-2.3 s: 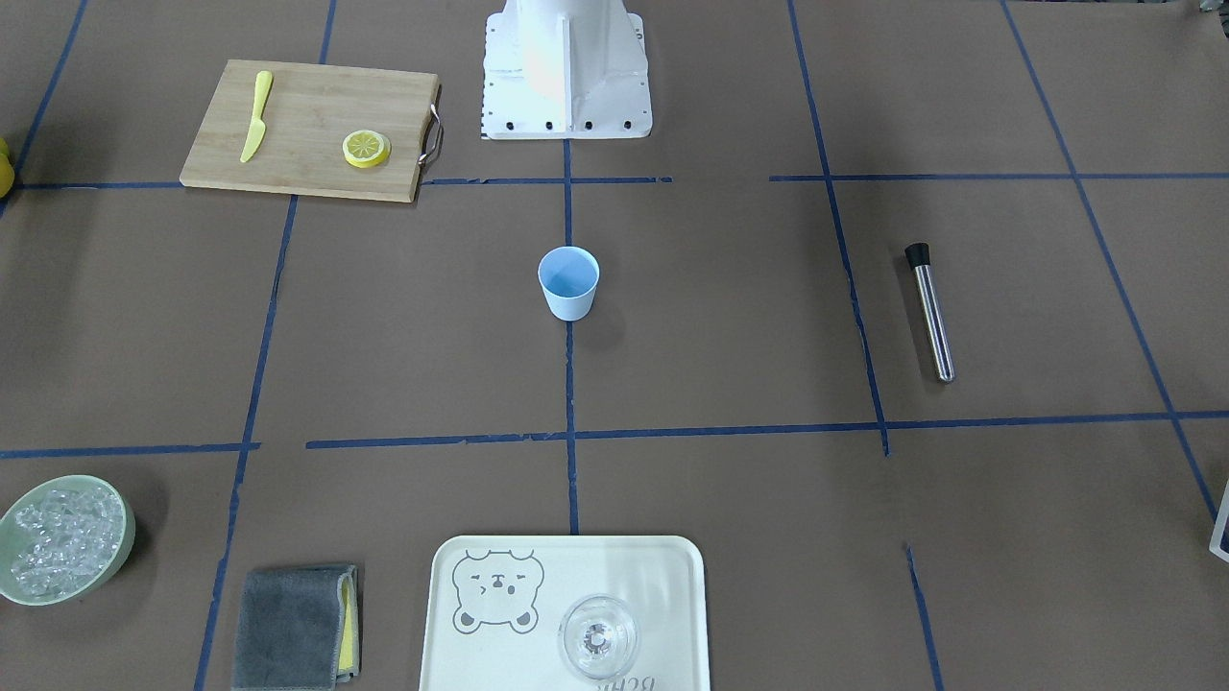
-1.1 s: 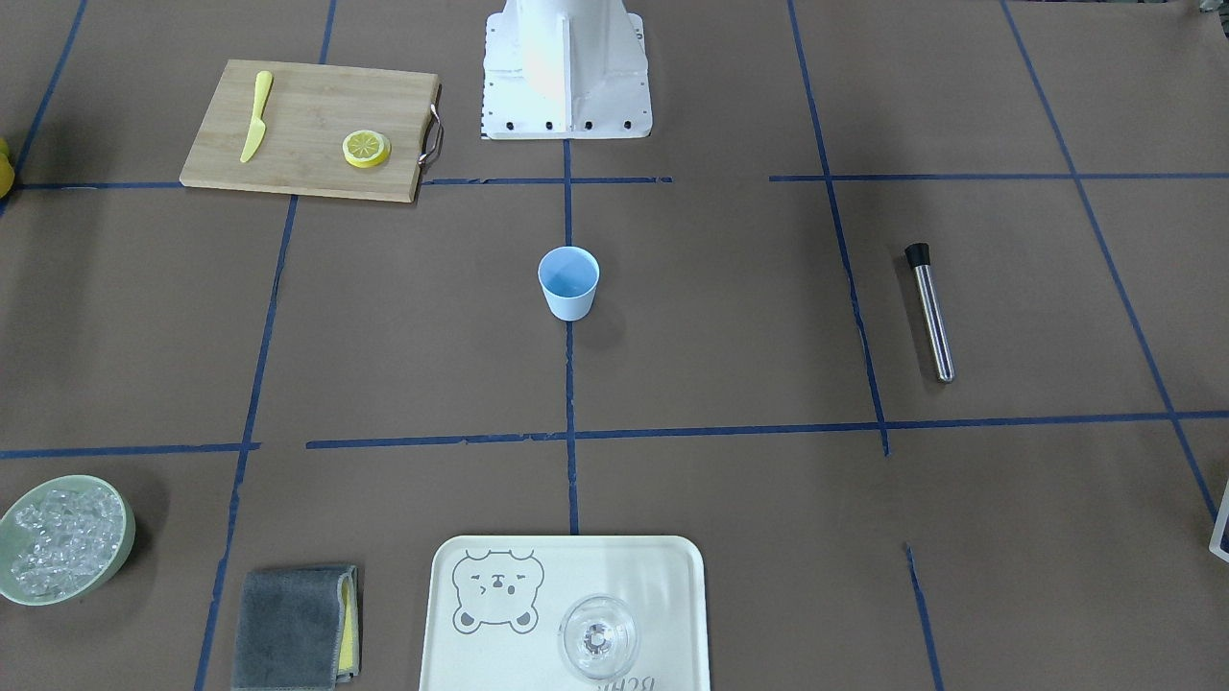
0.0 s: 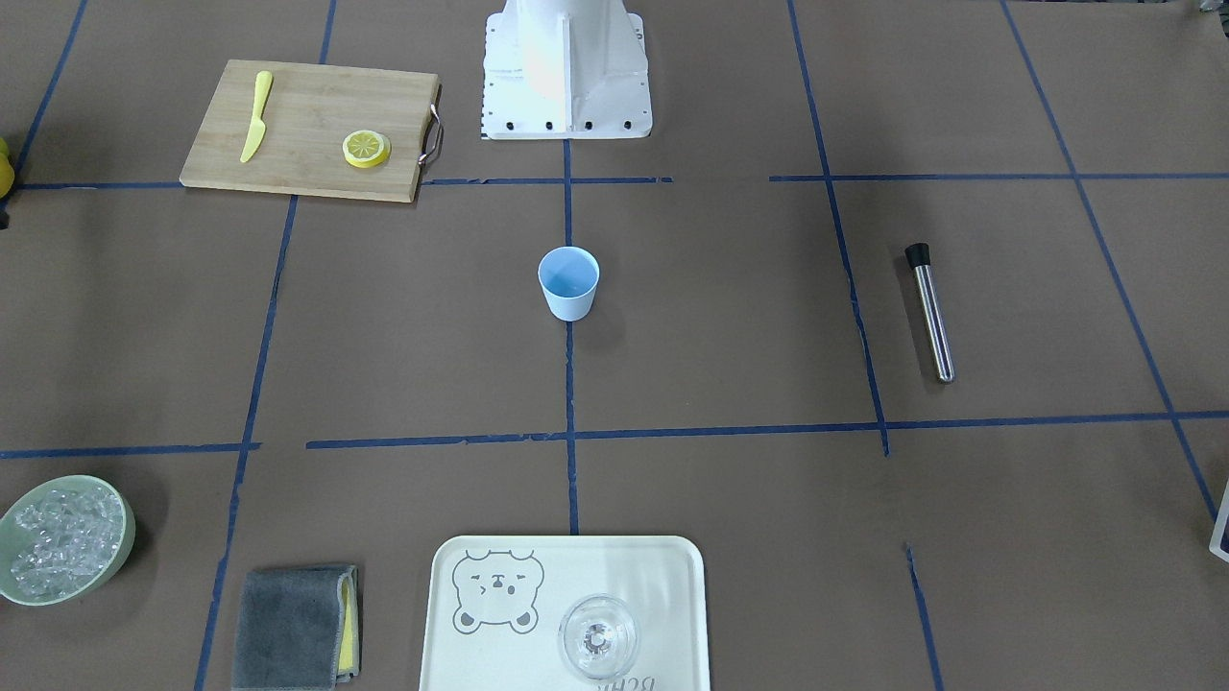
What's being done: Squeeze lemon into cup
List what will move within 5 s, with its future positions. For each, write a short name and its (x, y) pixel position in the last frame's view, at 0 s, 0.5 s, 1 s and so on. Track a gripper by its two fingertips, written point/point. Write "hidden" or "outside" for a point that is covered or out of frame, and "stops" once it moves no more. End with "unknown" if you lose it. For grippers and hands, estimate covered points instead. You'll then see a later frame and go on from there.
lemon slice: (365, 146) (365, 146) (365, 146) (365, 146) (365, 146) (365, 146) (364, 145) (362, 144) (360, 134) (358, 118) (380, 107)
robot's right gripper: (12, 226)/outside (207, 190)/(133, 207) (332, 161)/(268, 168) (382, 135)/(322, 142) (395, 146)/(335, 151) (394, 147)/(334, 152) (393, 146)/(337, 151) (383, 151)/(343, 154) (384, 148)/(345, 151) (375, 125)/(352, 127) (382, 118)/(367, 118)

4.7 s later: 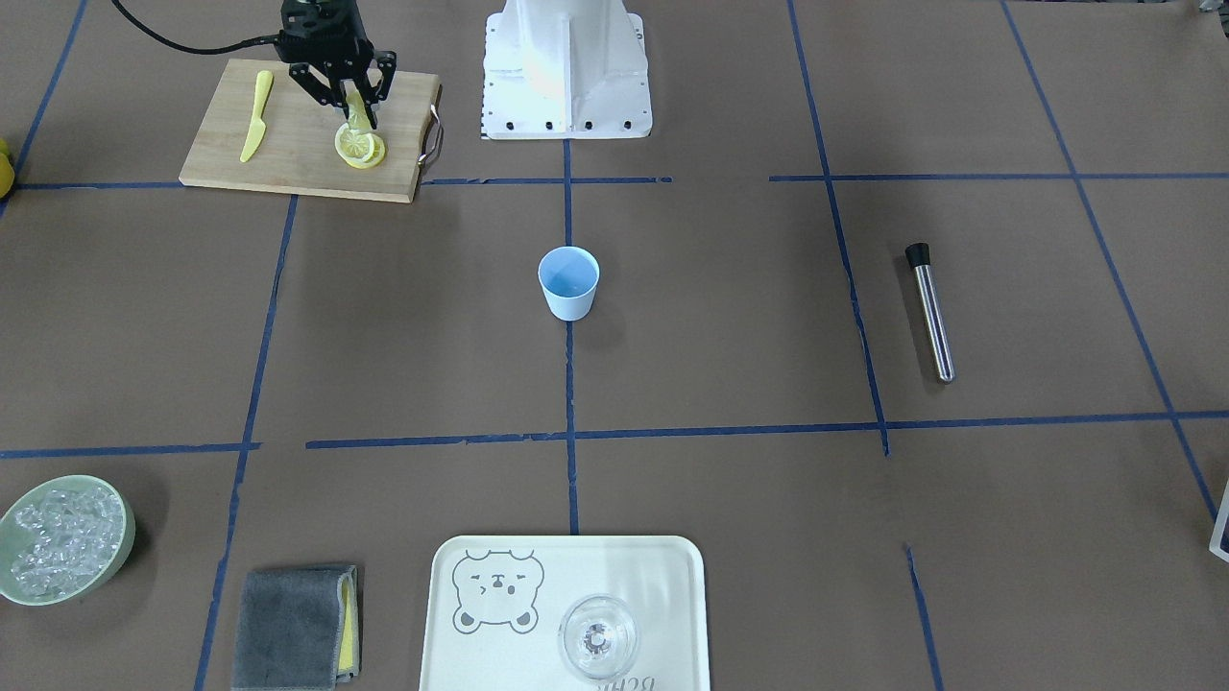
lemon slice: (357, 111) (393, 104) (447, 123) (534, 191) (582, 240) (577, 264) (573, 288) stops
robot's right gripper: (368, 119)/(354, 120) (406, 116)/(391, 116) (499, 156)/(483, 156) (579, 227)/(563, 227) (586, 267)/(576, 267) (587, 272)/(552, 270) (607, 262)/(537, 260) (580, 269)/(506, 274) (446, 326)/(362, 344) (191, 375)/(89, 411) outside

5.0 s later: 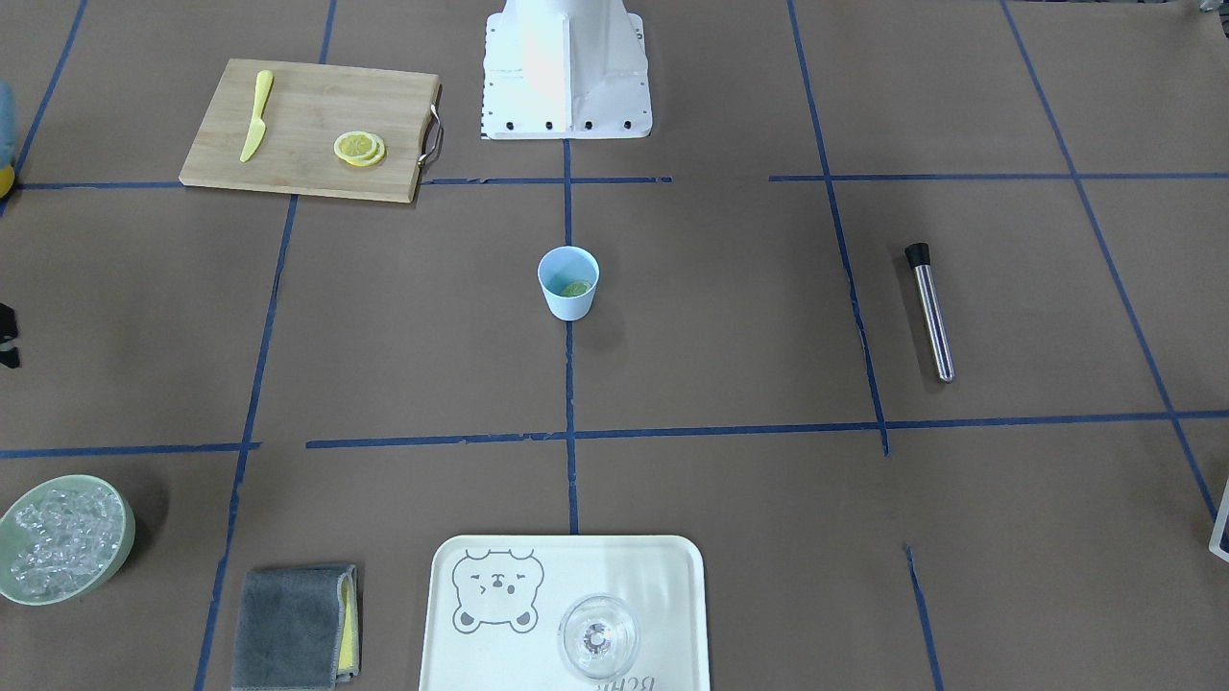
steel muddler with black tip: (929, 311) (929, 311) (929, 311) (929, 311) (929, 311) (929, 311) (929, 311) (930, 311) (933, 311) (897, 317) (862, 324)
robot's left gripper: outside (1187, 347)/(1101, 317) (1091, 354)/(1027, 344) (1030, 361)/(979, 354) (992, 368)/(943, 362) (979, 372)/(931, 366) (973, 371)/(925, 366) (969, 374)/(925, 369) (947, 372)/(928, 370) (930, 361)/(910, 358) (899, 381)/(877, 373)

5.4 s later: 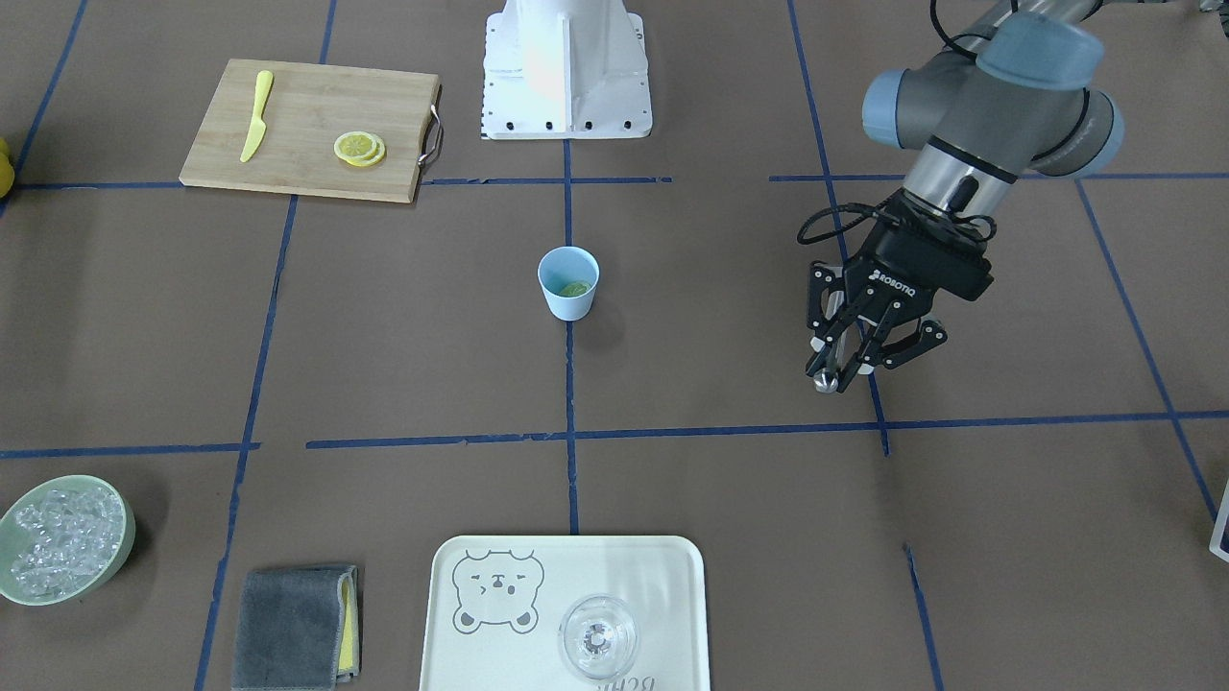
steel muddler with black tip: (835, 328) (759, 303) (683, 278) (607, 252) (575, 254) (560, 256) (567, 263) (613, 291) (659, 319) (731, 329) (833, 317)
robot's left gripper: (838, 390)/(814, 378) (759, 356)/(736, 338) (633, 274)/(617, 254) (560, 215)/(546, 193) (551, 236)/(537, 215) (557, 262)/(544, 243) (544, 240)/(530, 220) (565, 254)/(549, 231) (604, 351)/(584, 333) (720, 395)/(698, 383) (842, 381)/(819, 377)

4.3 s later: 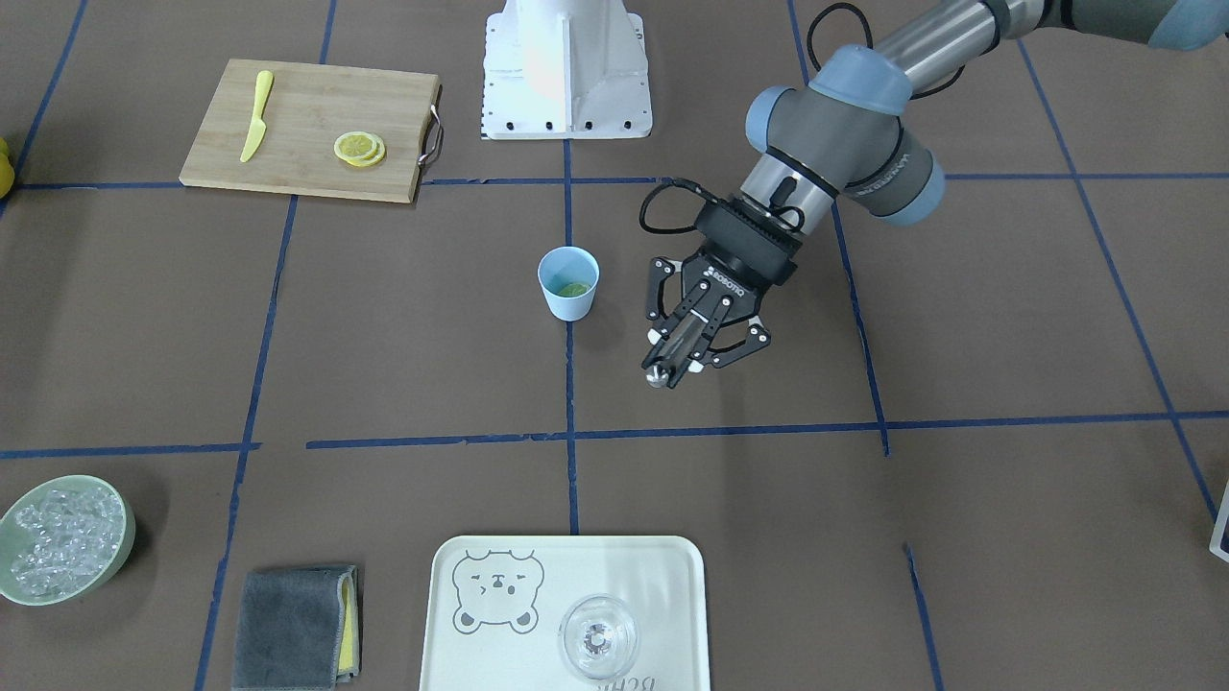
steel muddler with black tip: (684, 334) (786, 322) (865, 313) (902, 306) (938, 300) stops
robot's left gripper: (667, 386)/(646, 371) (781, 387)/(758, 379) (896, 375)/(874, 374) (951, 367)/(931, 370) (974, 357)/(953, 360) (989, 350)/(928, 357) (1075, 344)/(994, 341) outside outside outside outside

